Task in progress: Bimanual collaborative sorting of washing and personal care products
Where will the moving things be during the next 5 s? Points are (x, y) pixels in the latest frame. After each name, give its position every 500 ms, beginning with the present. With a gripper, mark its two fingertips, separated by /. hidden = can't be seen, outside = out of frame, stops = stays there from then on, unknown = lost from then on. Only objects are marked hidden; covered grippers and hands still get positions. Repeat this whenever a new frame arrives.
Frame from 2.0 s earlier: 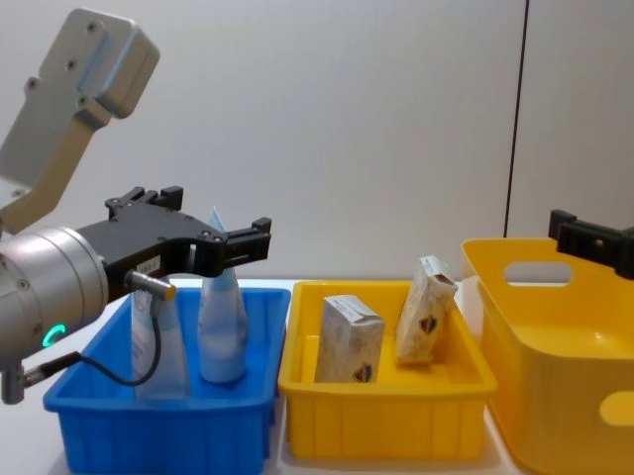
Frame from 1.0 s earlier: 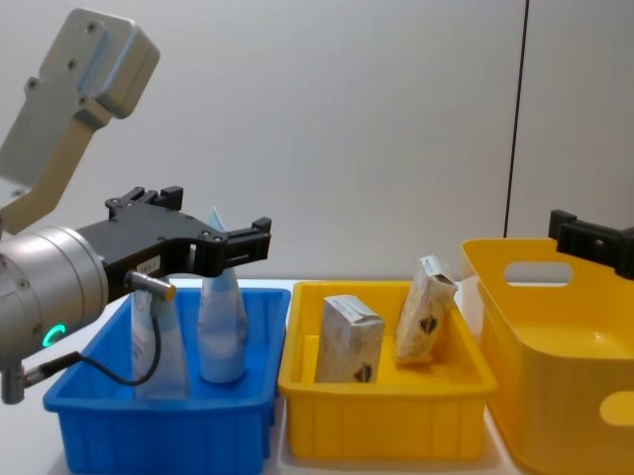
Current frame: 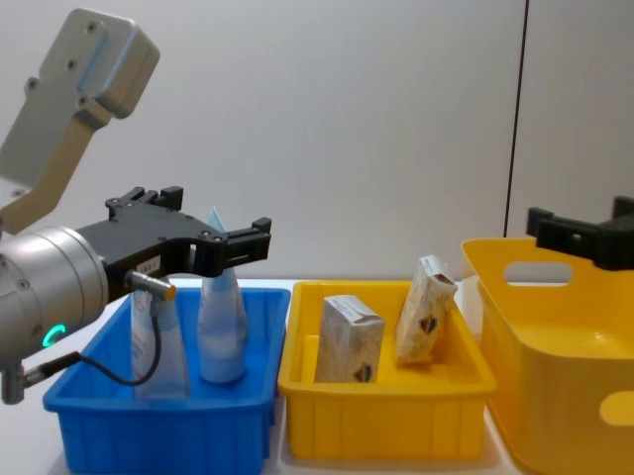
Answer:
right gripper: (533, 222)/(619, 209) (453, 231)/(522, 221) (366, 246)/(417, 230) (355, 260)/(408, 237) (357, 273)/(419, 250) (336, 301)/(399, 277) (327, 315)/(390, 291) (318, 325)/(382, 301) (314, 335)/(379, 309) (318, 337)/(366, 317) (325, 329)/(349, 319)

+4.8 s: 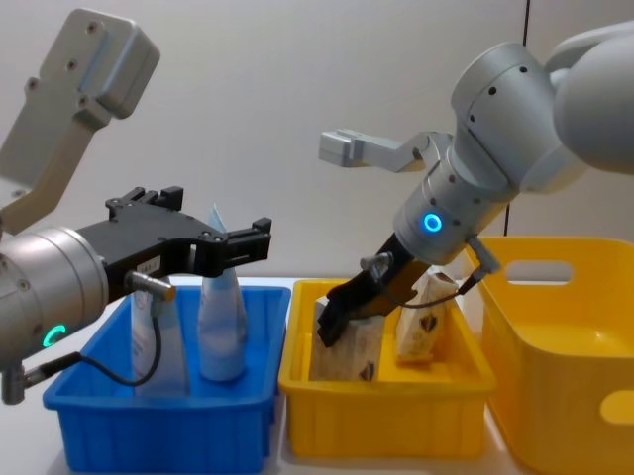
white patterned tissue pack: (347, 349) (346, 336) (356, 312) (408, 242) (477, 209) (573, 233) (581, 222) (609, 370) (616, 408) stops
left gripper: (174, 198)/(263, 237) (174, 198)/(263, 237) (174, 198)/(263, 237) (174, 198)/(263, 237) (174, 198)/(263, 237) (174, 198)/(263, 237) (174, 198)/(263, 237) (171, 192)/(261, 230) (149, 213)/(239, 248) (122, 241)/(213, 272) (100, 268)/(191, 296)
right gripper: (325, 335)/(349, 326) (325, 320)/(349, 310) (335, 293)/(359, 284) (386, 226)/(410, 218) (455, 194)/(479, 187) (550, 216)/(574, 208) (559, 208)/(582, 200) (549, 208)/(595, 193) (545, 209)/(599, 192) stops

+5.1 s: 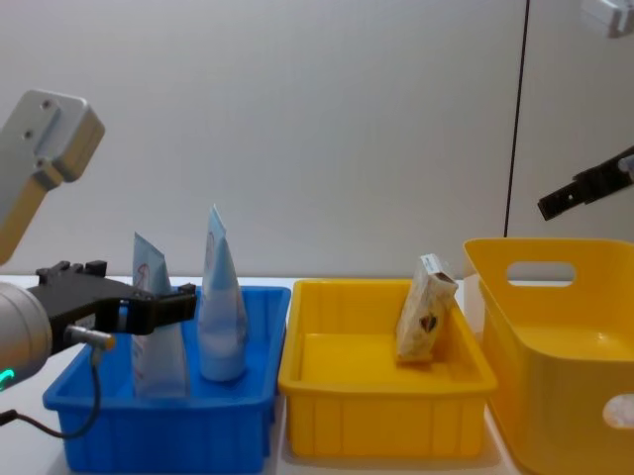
blue and white tube: (158, 332) (160, 332) (161, 332) (164, 332) (177, 330) (175, 330) (175, 326) (175, 309) (178, 277) (190, 218) (229, 137)
left gripper: (98, 273)/(189, 301) (119, 285)/(207, 313) (134, 294)/(219, 323) (142, 297)/(213, 323) (172, 309)/(196, 318) (178, 312)/(191, 317) (178, 307)/(191, 312) (175, 286)/(188, 290) (174, 247)/(187, 250) (182, 182)/(196, 182) (210, 94)/(223, 91)
right gripper: (543, 210)/(601, 191) (543, 210)/(601, 191) (543, 210)/(601, 191) (543, 210)/(601, 191) (543, 210)/(601, 191) (543, 210)/(601, 191) (543, 210)/(601, 191) (543, 210)/(601, 191) (543, 210)/(601, 191) (524, 205)/(573, 183) (484, 197)/(530, 172)

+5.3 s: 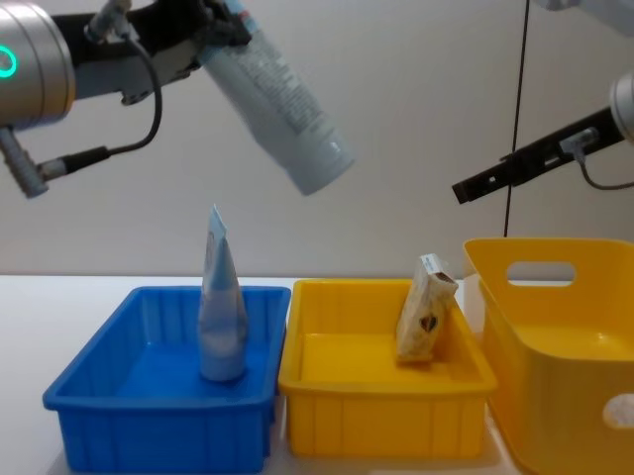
blue and white tube: (262, 84) (278, 70) (276, 69) (275, 69) (276, 76) (276, 82) (278, 83) (281, 80) (288, 73) (295, 66) (290, 63)
left gripper: (232, 35)/(246, 30) (251, 21)/(265, 16) (250, 24)/(263, 19) (250, 27)/(264, 23) (253, 34)/(267, 31) (254, 39)/(268, 36) (257, 39)/(271, 36) (260, 36)/(273, 33) (265, 25)/(279, 22) (270, 15)/(284, 11) (275, 7)/(288, 5)
right gripper: (457, 193)/(506, 166) (426, 175)/(479, 145) (420, 150)/(459, 127) (423, 128)/(451, 110) (455, 126)/(487, 94) (450, 120)/(486, 71) (412, 100)/(451, 51) (377, 87)/(416, 45) (359, 95)/(396, 53) (341, 102)/(376, 62) (323, 110)/(357, 69)

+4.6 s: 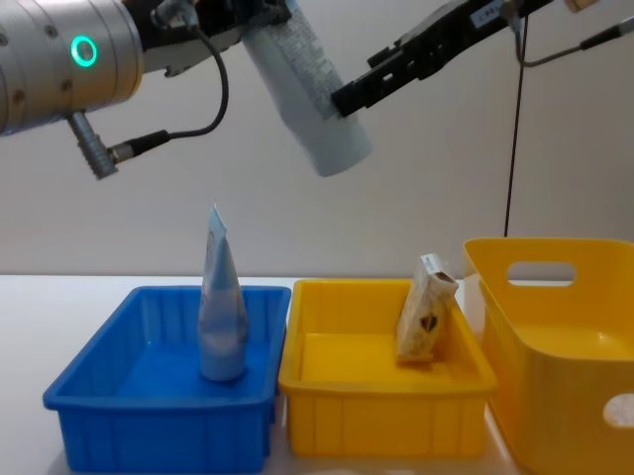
blue and white tube: (296, 64) (288, 62) (280, 61) (275, 65) (275, 70) (275, 76) (274, 81) (270, 82) (267, 81) (300, 80) (357, 79)
left gripper: (271, 13)/(285, 9) (275, 6)/(289, 4) (279, 0)/(293, 0) (280, 0)/(294, 0) (277, 1)/(291, 0) (274, 1)/(288, 0) (271, 2)/(285, 0) (263, 1)/(291, 0) (240, 12)/(293, 0) (229, 21)/(291, 0) (230, 24)/(290, 0)
right gripper: (338, 104)/(372, 63) (319, 112)/(353, 71) (300, 116)/(333, 76) (279, 110)/(312, 71) (261, 103)/(289, 74) (243, 96)/(267, 77) (228, 91)/(249, 79) (225, 90)/(245, 79) (224, 88)/(244, 77) (261, 89)/(281, 79) (322, 93)/(341, 82)

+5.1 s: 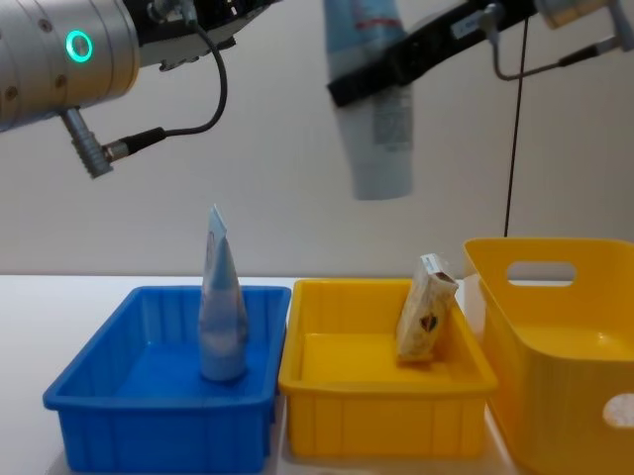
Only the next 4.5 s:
blue and white tube: (369, 79) (458, 90) (554, 120) (625, 179) (632, 186) (632, 165) (631, 156) (623, 164) (599, 237) (611, 292)
right gripper: (334, 94)/(353, 83) (424, 106)/(441, 96) (522, 135)/(538, 123) (611, 190)/(619, 177) (632, 194)/(632, 182) (629, 172)/(631, 159) (616, 161)/(625, 149) (603, 154)/(622, 140) (592, 163)/(632, 137) (588, 164)/(632, 135)

